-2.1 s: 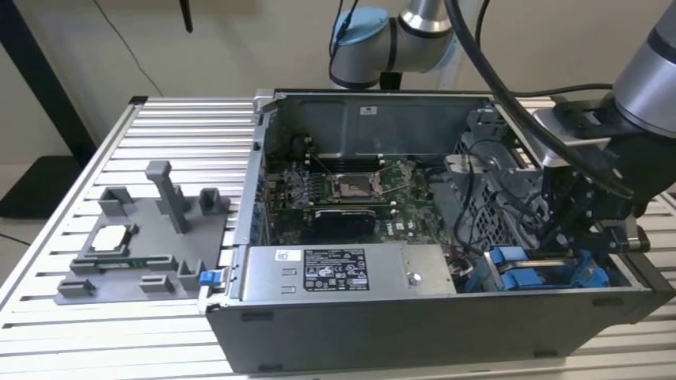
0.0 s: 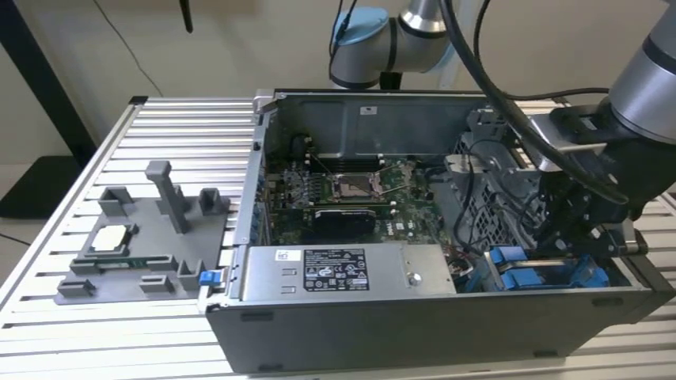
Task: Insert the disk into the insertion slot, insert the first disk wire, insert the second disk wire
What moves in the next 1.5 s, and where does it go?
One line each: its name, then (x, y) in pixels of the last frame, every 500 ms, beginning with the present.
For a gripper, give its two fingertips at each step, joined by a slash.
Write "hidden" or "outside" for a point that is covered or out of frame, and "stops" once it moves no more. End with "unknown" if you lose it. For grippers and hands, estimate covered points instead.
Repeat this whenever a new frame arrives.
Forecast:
gripper: (535, 206)/(572, 270) (543, 194)/(582, 259) (548, 185)/(590, 251) (553, 178)/(597, 244)

